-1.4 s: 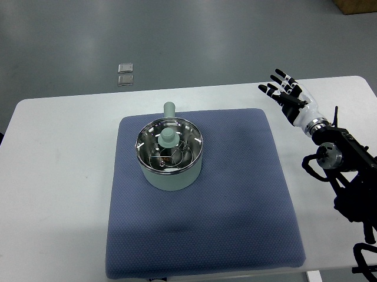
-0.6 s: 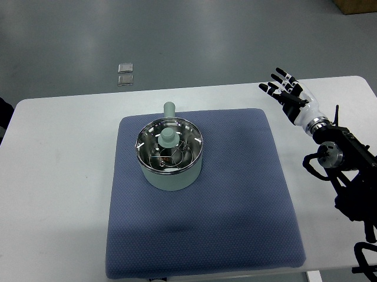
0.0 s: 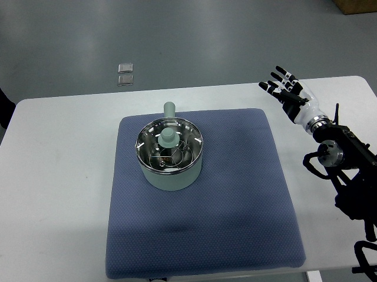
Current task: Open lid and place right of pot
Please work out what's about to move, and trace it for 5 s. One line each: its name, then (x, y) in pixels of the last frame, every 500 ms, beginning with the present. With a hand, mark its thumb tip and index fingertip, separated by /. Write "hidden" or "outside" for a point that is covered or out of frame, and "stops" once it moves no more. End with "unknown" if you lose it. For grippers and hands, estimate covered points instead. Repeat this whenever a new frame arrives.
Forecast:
white and black robot hand: (260, 84)/(276, 67) (259, 84)/(274, 64) (257, 85)/(272, 61) (252, 84)/(263, 55) (230, 85)/(229, 42) (210, 101)/(192, 62) (189, 118)/(155, 82) (184, 125)/(147, 102) (182, 133)/(149, 120) (181, 139)/(151, 130) (181, 139)/(154, 131)

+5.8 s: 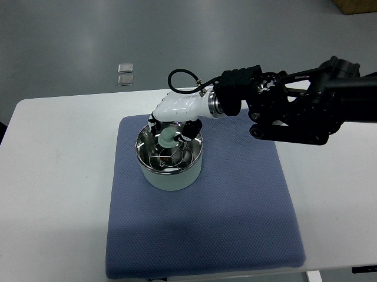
glass lid with green knob: (169, 145) (169, 145) (170, 144) (170, 143) (175, 128) (205, 115) (237, 123) (247, 144) (247, 150) stops
white and black robot hand: (175, 139)/(154, 134) (176, 140)/(156, 136) (175, 140)/(158, 137) (174, 138)/(159, 136) (181, 122)/(166, 120) (211, 110)/(197, 106) (243, 118)/(230, 113) (253, 139)/(240, 135) (250, 136)/(234, 125) (245, 115)/(221, 86) (250, 80)/(246, 53)

